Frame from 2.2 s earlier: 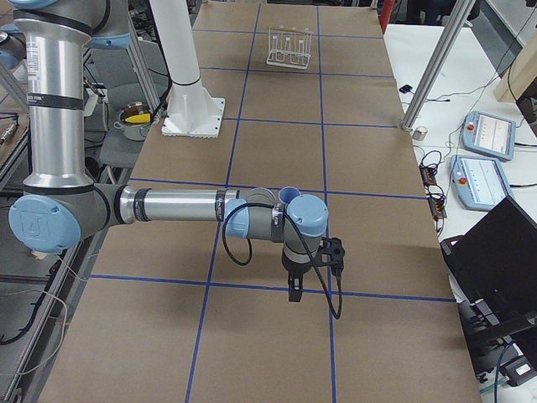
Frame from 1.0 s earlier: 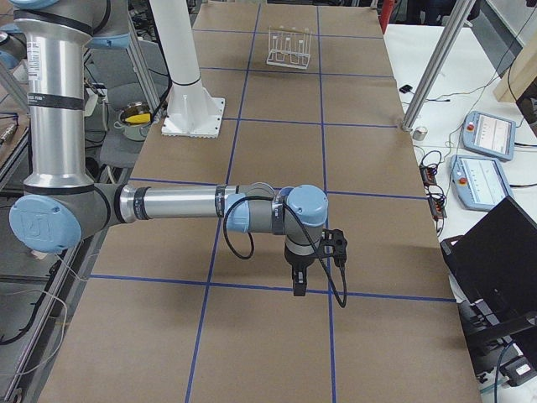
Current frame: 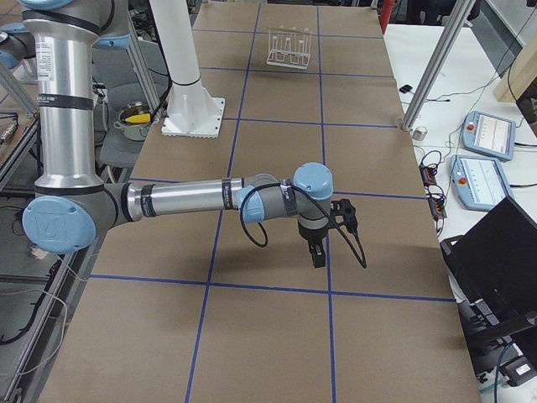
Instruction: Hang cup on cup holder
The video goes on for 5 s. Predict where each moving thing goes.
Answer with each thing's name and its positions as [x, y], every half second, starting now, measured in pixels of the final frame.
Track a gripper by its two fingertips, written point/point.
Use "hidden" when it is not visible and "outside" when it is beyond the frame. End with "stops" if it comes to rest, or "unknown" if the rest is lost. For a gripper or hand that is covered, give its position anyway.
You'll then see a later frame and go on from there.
light blue cup: [289, 201] [289, 201] [289, 201] [289, 201] [289, 201] [289, 201] [289, 201] [288, 196] [286, 184] hidden hidden
robot's right gripper: [310, 238]/[317, 265] [308, 210]/[313, 235] [304, 192]/[308, 216] [298, 187]/[303, 210] [292, 187]/[298, 209] [292, 190]/[297, 212] [294, 195]/[299, 216] [295, 202]/[297, 211] [294, 191]/[294, 192] [303, 162]/[303, 163] [313, 126]/[313, 127]

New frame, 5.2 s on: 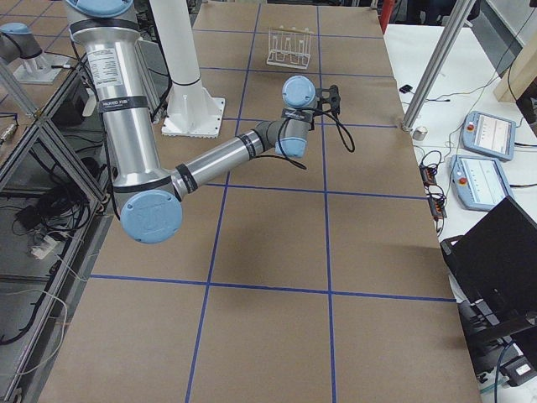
light blue cup: hidden hidden [280, 58] [277, 50] [270, 35] [265, 26] stops
robot's left gripper: outside outside outside [312, 0]/outside [303, 13]/outside [298, 17]/outside [289, 21]/outside [276, 27]/[280, 4] [269, 29]/[273, 6] [267, 30]/[270, 6] [265, 32]/[269, 8]
robot's right gripper: [311, 112]/[311, 113] [299, 85]/[299, 87] [288, 73]/[288, 74] [279, 64]/[279, 65] [271, 50]/[272, 51] [267, 38]/[267, 39] stops

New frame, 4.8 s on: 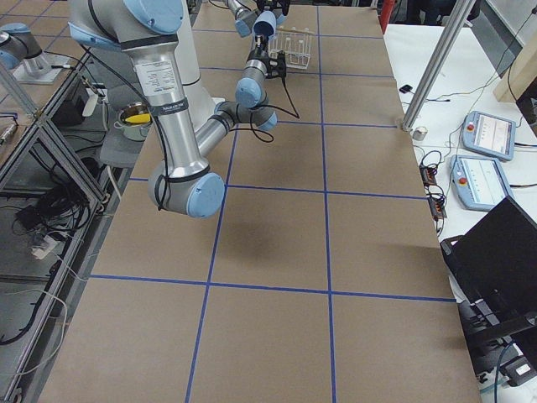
light blue cup: [265, 24] [265, 24] [264, 24] [263, 23] [268, 22] [285, 24] [305, 28] [315, 29] [310, 25] [306, 21] [301, 22]
robot's left gripper: [265, 31]/[269, 7] [264, 32]/[268, 9] [265, 31]/[268, 14] [264, 30]/[267, 14] [264, 26]/[267, 9] [288, 24]/[290, 9] [309, 30]/[311, 21] [314, 25]/[316, 23] [311, 17]/[312, 20] [306, 11]/[305, 18] [300, 11]/[298, 19]
robot's right gripper: [267, 38]/[267, 39] [267, 38]/[267, 39] [267, 35]/[267, 39] [266, 28]/[269, 50] [271, 38]/[274, 61] [298, 69]/[301, 93] [338, 115]/[341, 140] [357, 154]/[360, 178] [354, 202]/[361, 223] [333, 228]/[343, 251] [321, 241]/[330, 266]

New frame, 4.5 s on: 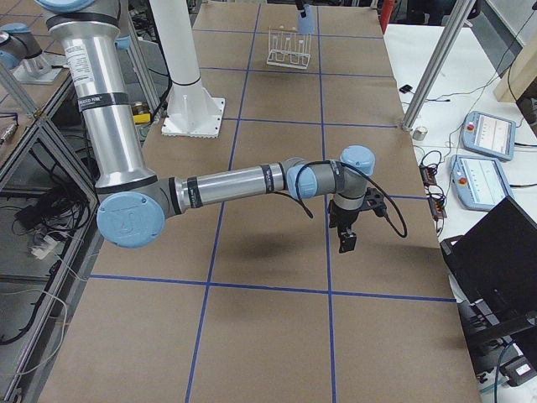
light blue cup: [305, 21] [300, 23] [298, 25] [300, 28] [301, 31] [302, 34] [303, 40] [300, 47] stops
robot's left gripper: [305, 11]/[304, 18] [300, 11]/[298, 19] [300, 17]/[298, 25] [303, 20]/[301, 28] [305, 23]/[303, 31] [306, 25]/[303, 34] [306, 31]/[304, 39] [306, 27]/[303, 38] [310, 16]/[307, 27] [311, 4]/[307, 14] outside/[309, 6]
robot's right gripper: [332, 229]/[342, 252] [320, 241]/[329, 267] [320, 241]/[329, 267] [321, 240]/[330, 267] [323, 240]/[332, 267] [324, 239]/[333, 266] [323, 239]/[331, 266] [323, 241]/[331, 268] [323, 246]/[329, 274] [315, 254]/[319, 284] [312, 258]/[316, 289]

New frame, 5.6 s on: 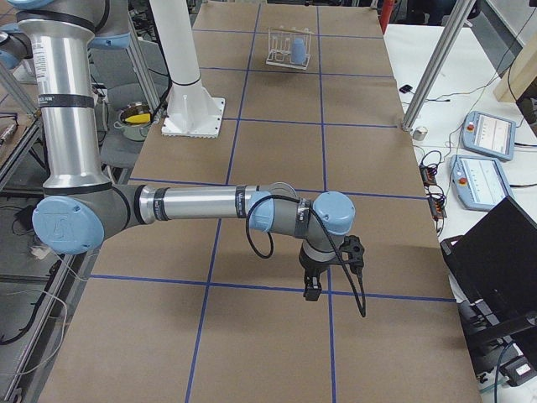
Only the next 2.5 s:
robot's left gripper: outside/[307, 7] outside outside outside stops
robot's right gripper: [305, 264]/[307, 294] [304, 265]/[305, 297] [299, 270]/[300, 301] stops

